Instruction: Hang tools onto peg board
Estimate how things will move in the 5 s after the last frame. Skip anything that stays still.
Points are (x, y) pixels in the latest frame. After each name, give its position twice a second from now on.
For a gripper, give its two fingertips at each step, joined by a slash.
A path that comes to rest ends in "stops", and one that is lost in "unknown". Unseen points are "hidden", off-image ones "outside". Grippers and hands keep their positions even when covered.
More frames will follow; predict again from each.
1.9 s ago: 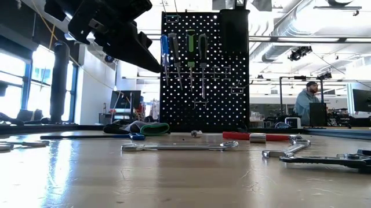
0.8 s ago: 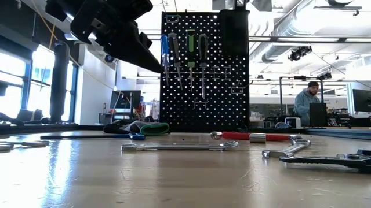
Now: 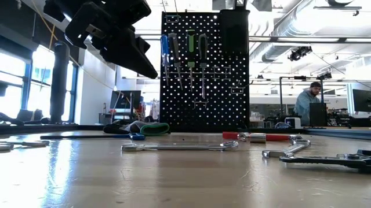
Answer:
small chrome socket: (244, 137) (251, 138) (251, 138) (252, 138) (252, 138) (251, 138) (243, 137) (239, 137) (238, 137) (237, 136) hidden
robot's left gripper: (156, 76)/(156, 76) (165, 101)/(164, 101) (171, 113)/(170, 113) (176, 110)/(175, 110) (195, 132)/(193, 134) (217, 135)/(216, 136) (218, 132)/(218, 132) (219, 128)/(220, 128) stops
robot's right gripper: outside outside outside (280, 44)/(273, 54) (289, 109)/(274, 109) (264, 135)/(251, 129) (257, 137)/(248, 132) (262, 137)/(257, 135) (244, 130)/(251, 131) (239, 147)/(251, 148) (244, 148)/(256, 148)

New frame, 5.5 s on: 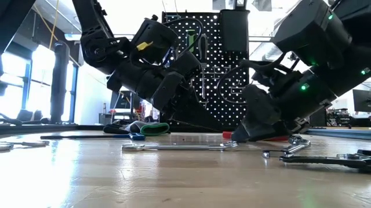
robot's left gripper: (220, 127)/(221, 127) (219, 128)/(220, 128) (217, 131)/(217, 131) (216, 133)/(216, 133) (216, 133)/(216, 134) (216, 133)/(216, 134) (212, 139)/(212, 140) stops
robot's right gripper: (236, 142)/(249, 143) (235, 149)/(244, 148) (241, 144)/(244, 143) (244, 126)/(247, 125) (240, 88)/(242, 89) (242, 29)/(243, 31) outside outside outside outside (226, 7)/(227, 9)

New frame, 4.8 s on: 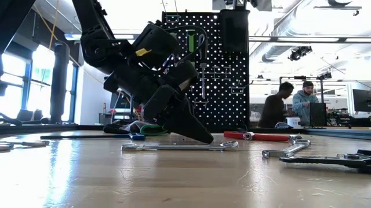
robot's left gripper: (211, 140)/(210, 141) (211, 140)/(210, 141) (211, 140)/(210, 141) (210, 141)/(210, 142) (210, 141)/(209, 142) (223, 124)/(224, 124) (228, 119)/(229, 119) (221, 128)/(222, 129) (221, 129)/(222, 130) (222, 125)/(224, 126) (221, 126)/(223, 126)
robot's right gripper: (224, 2)/(225, 4) (227, 8)/(228, 10) (226, 6)/(227, 9) (225, 4)/(228, 10) outside outside outside (267, 92)/(266, 96) (267, 121)/(267, 123) (267, 126)/(267, 127) (261, 146)/(261, 145)

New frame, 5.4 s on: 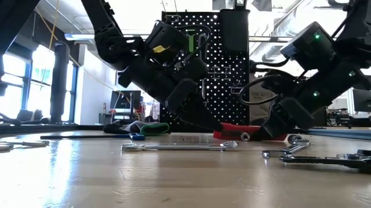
small chrome socket: (245, 137) (249, 138) (253, 140) stops
flat red tool: (250, 132) (250, 88) (249, 43) (252, 9) (268, 1) (273, 1) (274, 1) (268, 1) (259, 1) hidden hidden
robot's left gripper: (220, 128)/(222, 129) (222, 97)/(223, 95) (206, 32)/(206, 27) outside outside outside outside outside outside outside outside
robot's right gripper: (255, 145)/(255, 144) (247, 108)/(247, 108) (248, 48)/(248, 49) (250, 6)/(250, 8) outside outside outside outside outside outside outside

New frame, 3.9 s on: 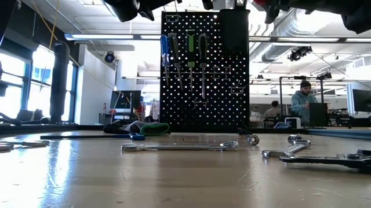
flat red tool: (259, 1) hidden hidden hidden hidden hidden hidden (222, 0) (224, 2) (224, 4) (225, 6)
robot's right gripper: outside outside outside outside outside (243, 2)/(244, 8) (243, 13)/(244, 19) (243, 18)/(244, 23) (243, 21)/(244, 26) (243, 25)/(244, 30) (242, 31)/(242, 35)

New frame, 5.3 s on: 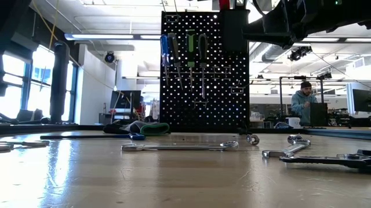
robot's left gripper: outside outside (218, 2)/(222, 2) (221, 2)/(223, 2) outside outside outside (162, 84)/(158, 85) (210, 110)/(209, 111) (247, 128)/(251, 131) (248, 135)/(253, 137)
robot's right gripper: (242, 30)/(242, 35) (242, 30)/(242, 35) (241, 31)/(242, 35) (241, 31)/(242, 35) (242, 34)/(243, 38) (252, 49)/(249, 54) (262, 56)/(256, 62) (277, 64)/(268, 71) (272, 94)/(264, 99) (277, 105)/(269, 110) (279, 108)/(271, 112)

